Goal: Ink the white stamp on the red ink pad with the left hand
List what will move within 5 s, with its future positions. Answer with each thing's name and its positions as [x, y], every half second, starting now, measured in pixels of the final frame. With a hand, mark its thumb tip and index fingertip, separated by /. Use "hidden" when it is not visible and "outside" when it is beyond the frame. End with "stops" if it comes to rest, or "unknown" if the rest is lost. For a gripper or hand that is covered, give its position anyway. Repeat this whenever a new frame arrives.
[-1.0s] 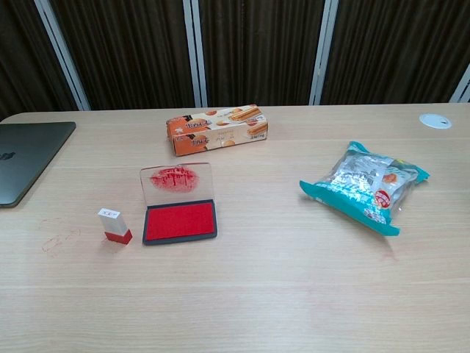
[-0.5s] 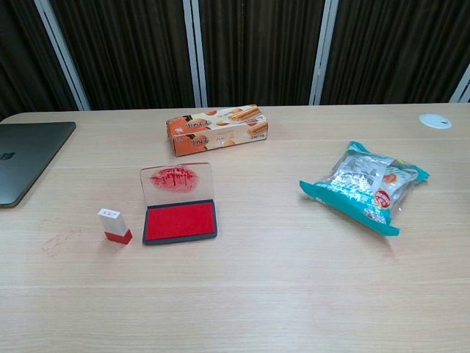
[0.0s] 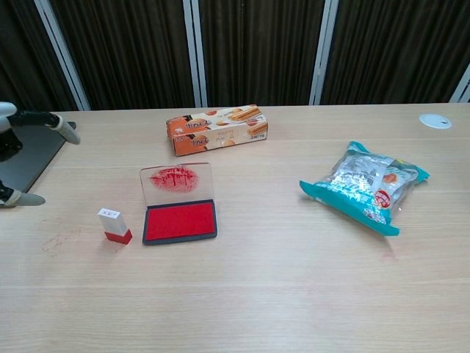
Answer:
white stamp with red base: [115, 226] [115, 226] [115, 226] [115, 226] [116, 225] [116, 226] [118, 224] [146, 199] [165, 206] [168, 209] [170, 211]
left robot hand: [44, 201]/[78, 142] [94, 213]/[116, 182] [98, 218]/[113, 198] [102, 222]/[116, 204] [109, 220]/[123, 208] [111, 221]/[121, 211] [113, 220]/[121, 211] [142, 194]/[149, 184] [164, 202]/[170, 191] [168, 204]/[174, 194] [170, 209]/[176, 198]

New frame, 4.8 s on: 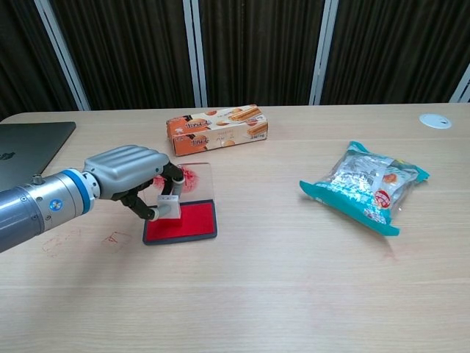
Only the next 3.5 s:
white stamp with red base: [170, 211] [170, 211] [167, 208] [133, 196] [123, 209] [115, 219] stops
left robot hand: [170, 209]/[175, 198] [171, 210]/[176, 199] [168, 204]/[173, 193] [132, 193]/[138, 182] [122, 205]/[129, 195] [112, 216]/[120, 205] [105, 212]/[112, 200] [89, 188]/[98, 174]

